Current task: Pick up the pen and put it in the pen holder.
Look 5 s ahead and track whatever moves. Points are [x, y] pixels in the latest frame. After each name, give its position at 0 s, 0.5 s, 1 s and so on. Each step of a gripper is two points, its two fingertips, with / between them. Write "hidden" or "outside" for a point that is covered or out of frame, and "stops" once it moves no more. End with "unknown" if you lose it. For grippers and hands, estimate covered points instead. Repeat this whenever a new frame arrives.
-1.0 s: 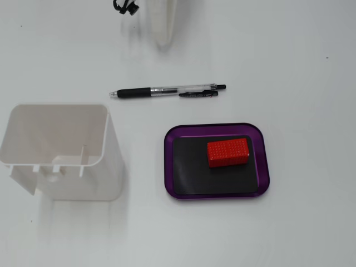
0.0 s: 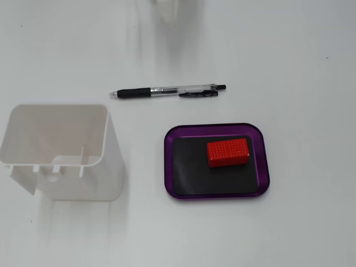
black and clear pen: [167, 91] [167, 91] [167, 91] [167, 91] [168, 87] [168, 83] [150, 62] [128, 37] [122, 115] [90, 143] [80, 149]
white robot gripper: [167, 22]/[172, 20] [185, 67]/[184, 57] [171, 99]/[173, 76] [170, 106]/[171, 77] [171, 98]/[172, 78] [172, 91]/[172, 79] [148, 68]/[155, 64] [117, 41]/[132, 45] [110, 120]/[126, 119] [80, 141]/[99, 140] outside

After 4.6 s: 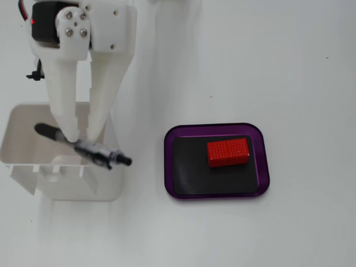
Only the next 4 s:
black and clear pen: [82, 145] [80, 151] [77, 156] [76, 159] stops
white robot gripper: [73, 141]/[92, 140] outside outside outside [163, 46]/[169, 42] [166, 45]/[171, 41] stops

